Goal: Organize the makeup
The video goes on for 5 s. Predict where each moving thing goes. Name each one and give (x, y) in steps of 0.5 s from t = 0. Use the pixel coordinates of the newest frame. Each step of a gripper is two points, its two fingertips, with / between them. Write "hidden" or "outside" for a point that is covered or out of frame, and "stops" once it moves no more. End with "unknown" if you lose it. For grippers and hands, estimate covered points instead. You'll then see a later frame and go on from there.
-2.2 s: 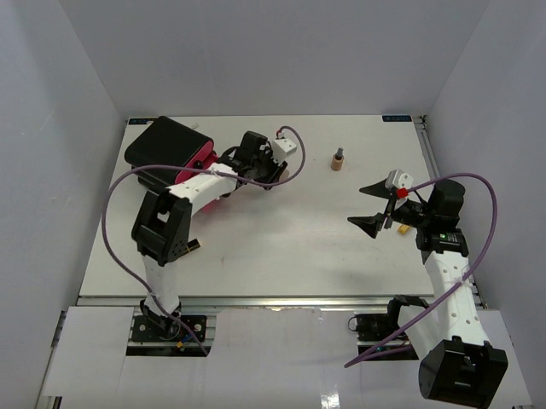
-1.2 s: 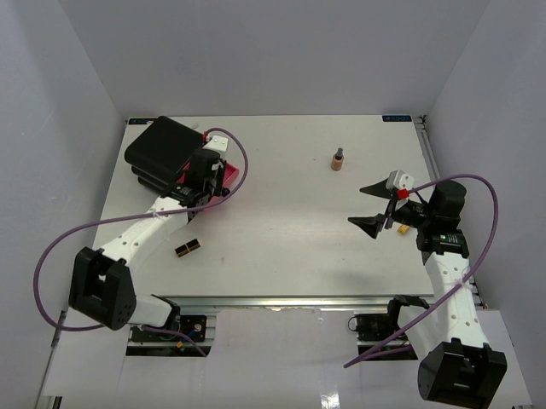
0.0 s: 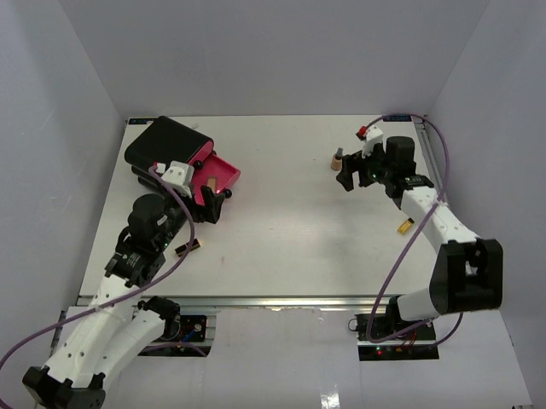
foundation bottle with dark cap: (338, 159) (338, 159) (338, 159) (338, 159) (337, 160) (331, 163) (308, 167) hidden hidden hidden hidden
robot's left gripper: (195, 185)/(224, 193) (184, 190)/(214, 197) (183, 189)/(213, 195) (184, 189)/(213, 196) (184, 190)/(214, 196) (184, 190)/(213, 196) (178, 189)/(208, 194) (133, 197)/(166, 194) (123, 202)/(156, 196) stops
robot's right gripper: (337, 177)/(359, 167) (330, 165)/(353, 159) (328, 162)/(345, 158) (329, 166)/(340, 164) (329, 165)/(338, 163) (327, 165)/(334, 159) (286, 181)/(288, 170) (235, 174)/(235, 162) (222, 177)/(220, 167) (219, 170)/(216, 160) (211, 179)/(203, 165)

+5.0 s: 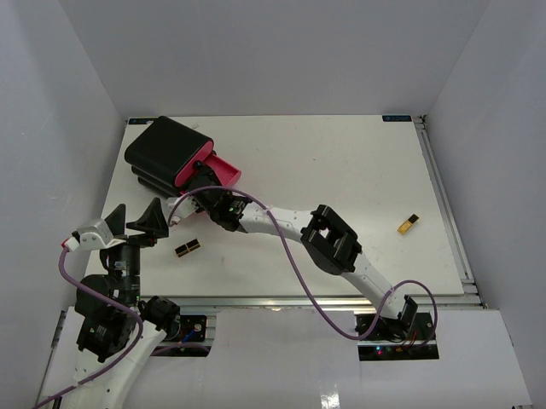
pink drawer with black knob: (209, 180) (209, 180) (209, 180) (209, 180) (209, 180) (207, 178) (197, 172) (188, 167) stops
robot's left gripper: (125, 201)/(157, 196) (125, 201)/(157, 196) (132, 199)/(165, 197) (227, 194)/(231, 195) (257, 208)/(261, 210) (232, 203)/(244, 210) (215, 182)/(237, 194) (209, 179)/(232, 189) (222, 192)/(226, 192) (204, 199)/(224, 192) (198, 193)/(210, 186)
robot's right gripper: (211, 178)/(205, 166) (212, 183)/(201, 163) (223, 175)/(218, 149) (311, 173)/(319, 157) (344, 181)/(347, 177) stops

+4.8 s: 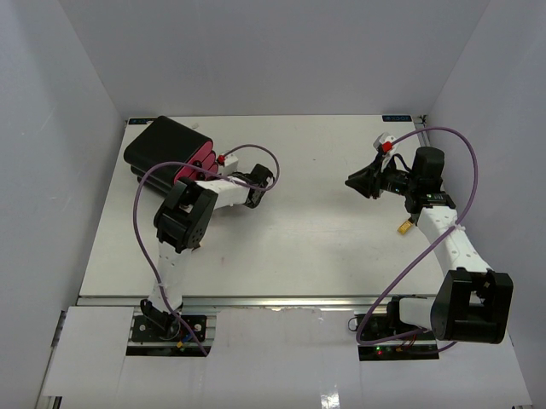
gold lipstick with black end: (408, 224) (408, 224) (408, 224) (408, 224) (408, 224) (408, 224) (408, 224) (407, 224) (407, 224) (397, 211) (304, 167)
pink drawer with black knob: (190, 177) (192, 178) (201, 184) (206, 187) stops
robot's left gripper: (201, 195)/(216, 187) (199, 189)/(206, 186) (213, 198)/(221, 195) (218, 206)/(239, 196) (235, 214)/(259, 207) (251, 211)/(274, 220) (238, 216)/(261, 229) (233, 213)/(256, 227) (232, 213)/(255, 226) (228, 211)/(253, 223) (198, 202)/(225, 211)
robot's right gripper: (345, 181)/(348, 177) (346, 181)/(349, 177) (346, 181)/(349, 176) (346, 182)/(351, 175) (345, 188)/(356, 175) (371, 200)/(396, 192) (388, 224)/(415, 224) (391, 220)/(416, 228) (402, 220)/(414, 224) (390, 207)/(397, 208) (293, 165)/(296, 161)

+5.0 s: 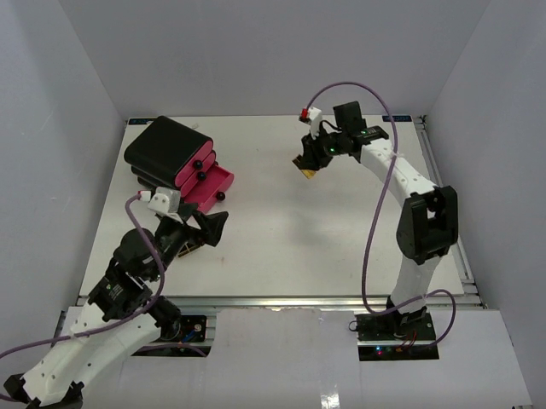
gold lipstick with black end: (304, 167) (240, 185) hidden hidden (215, 181) stops
robot's left gripper: (200, 202)/(227, 211) (168, 201)/(196, 206) (143, 205)/(171, 204) (139, 207)/(166, 204) (140, 207)/(167, 203) (166, 202)/(195, 200) (216, 214)/(242, 212) (221, 225)/(241, 211) (183, 255)/(192, 228) (181, 257)/(185, 234) (186, 246)/(187, 239)
robot's right gripper: (298, 166)/(301, 162) (228, 188)/(227, 181) (219, 175)/(216, 169) (212, 184)/(208, 179) (222, 193)/(210, 175) (260, 194)/(256, 169) (322, 214)/(331, 191) (337, 217)/(350, 196) (343, 216)/(359, 196) stops

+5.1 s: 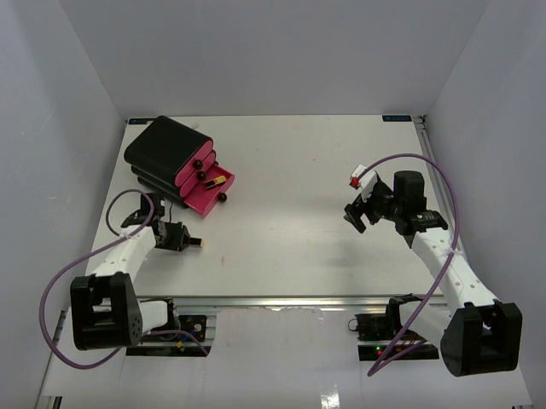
black lipstick with gold trim: (191, 242) (200, 231) (234, 221) hidden hidden hidden hidden hidden hidden hidden hidden
pink drawer with black knob: (206, 187) (206, 187) (206, 187) (206, 187) (206, 187) (206, 187) (206, 187) (206, 187) (203, 185) (190, 177) (190, 177)
robot's left gripper: (187, 244)/(188, 237) (198, 229)/(203, 224) (230, 210)/(238, 212) (210, 182)/(216, 187) (206, 184)/(211, 189) (203, 181)/(216, 193) (234, 181)/(234, 181) (236, 206)/(236, 206) (222, 197)/(231, 201) (209, 182)/(226, 189) (206, 179)/(226, 187)

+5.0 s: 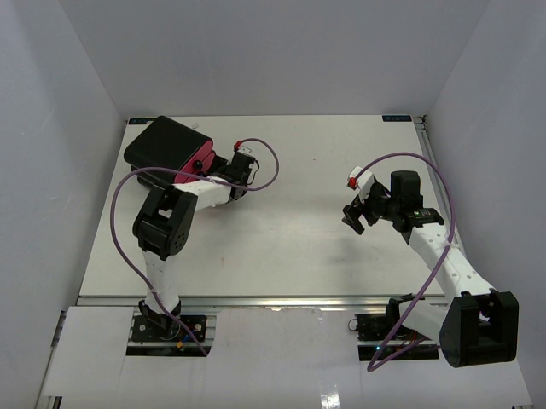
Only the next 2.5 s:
robot's left gripper: (206, 179)/(226, 187) (218, 181)/(233, 188) (209, 188)/(222, 194) (214, 189)/(228, 195) (232, 186)/(255, 201) (214, 205)/(237, 221)
robot's right gripper: (342, 219)/(357, 198) (342, 219)/(357, 198) (342, 219)/(358, 198) (343, 219)/(358, 199) (357, 210)/(377, 192) (363, 210)/(386, 197)

